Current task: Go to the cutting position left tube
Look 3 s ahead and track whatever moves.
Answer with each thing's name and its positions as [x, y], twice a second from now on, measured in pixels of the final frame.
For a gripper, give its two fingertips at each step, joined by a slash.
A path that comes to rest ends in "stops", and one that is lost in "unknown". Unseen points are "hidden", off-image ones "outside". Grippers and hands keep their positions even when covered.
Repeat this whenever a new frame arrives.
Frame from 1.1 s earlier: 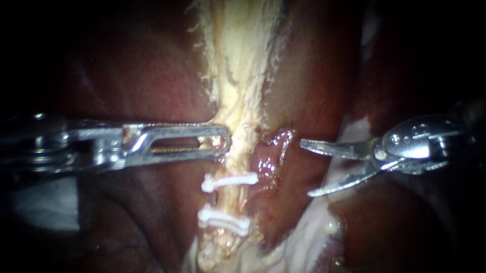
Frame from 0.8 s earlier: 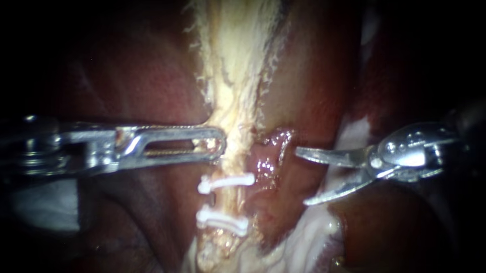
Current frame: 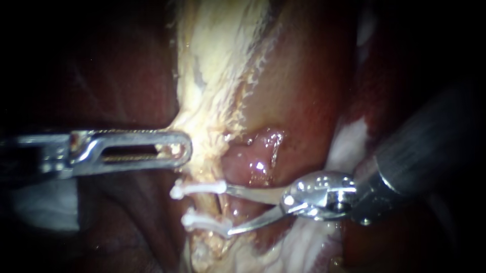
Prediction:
left gripper (forceps): [191, 150]/[188, 145] [188, 150]/[185, 145] [187, 150]/[185, 145] [186, 150]/[184, 144] [184, 146]/[182, 141] stops
right gripper (scissors): [222, 188]/[229, 232] [210, 193]/[214, 235] [194, 198]/[194, 239] [178, 199]/[178, 238] [168, 200]/[168, 239] [163, 200]/[163, 239] [157, 198]/[155, 237]

